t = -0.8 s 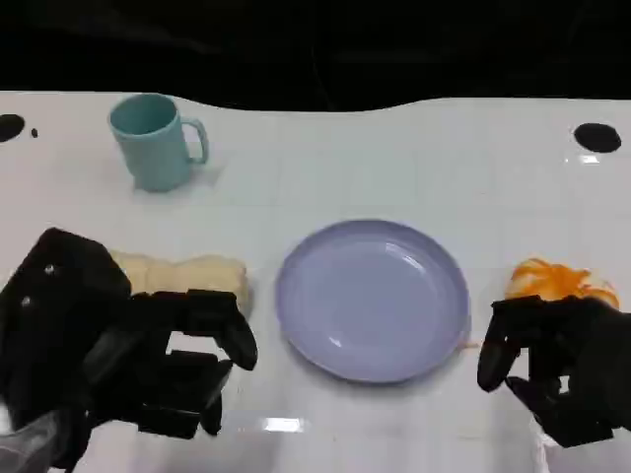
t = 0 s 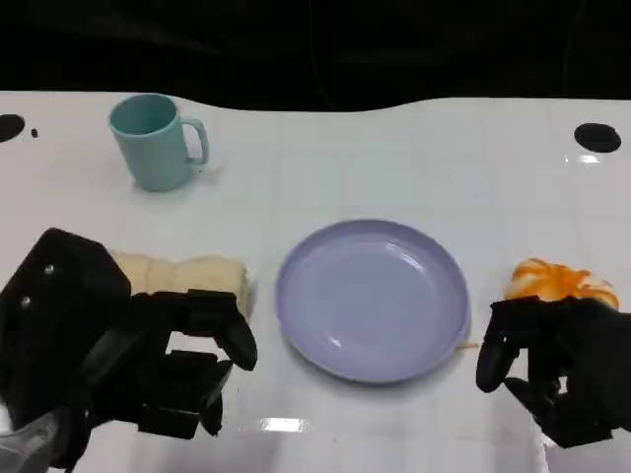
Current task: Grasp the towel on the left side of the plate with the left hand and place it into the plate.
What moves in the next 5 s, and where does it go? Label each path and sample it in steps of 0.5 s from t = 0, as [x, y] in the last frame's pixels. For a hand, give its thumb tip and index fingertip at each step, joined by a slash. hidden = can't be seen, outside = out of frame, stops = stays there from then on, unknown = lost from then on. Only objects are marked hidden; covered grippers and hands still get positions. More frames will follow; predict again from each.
rolled beige towel: [153, 285] [153, 285] [153, 285] [153, 285] [153, 285] [156, 283] [161, 279] [181, 264] [263, 254] [334, 274] [340, 284]
left black robot hand: [230, 363]/[249, 367] [226, 356]/[251, 356] [229, 360]/[246, 285] [215, 343]/[231, 235] [203, 324]/[214, 235] [205, 317]/[209, 242] [211, 310]/[209, 239] [228, 296]/[225, 226] [297, 294]/[310, 221] [358, 317]/[386, 239] [373, 314]/[398, 223]
right black robot hand: [506, 379]/[485, 389] [503, 380]/[482, 390] [494, 378]/[474, 388] [489, 376]/[469, 387] [488, 376]/[468, 387] [489, 377]/[469, 388] [489, 378]/[470, 389] [490, 379]/[471, 390] [490, 380]/[470, 391] [487, 382]/[468, 393] [484, 386]/[464, 397]

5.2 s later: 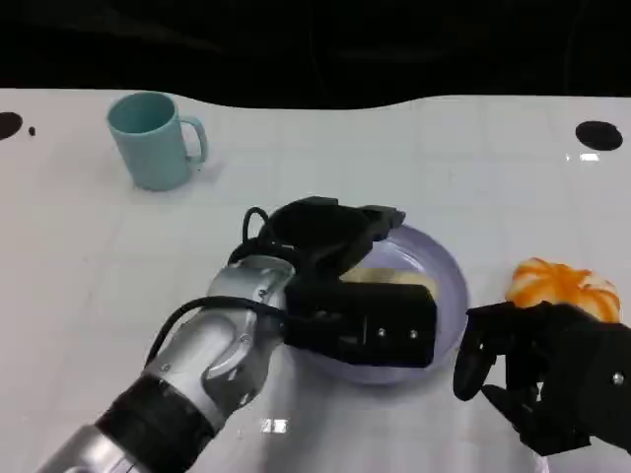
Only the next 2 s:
left black robot hand: [380, 313]/[402, 217] [348, 296]/[376, 231] [267, 319]/[308, 323] [228, 342]/[248, 348] [227, 346]/[242, 350]
right black robot hand: [483, 387]/[462, 398] [484, 384]/[463, 395] [484, 382]/[463, 393] [491, 378]/[471, 389] [496, 379]/[476, 390]

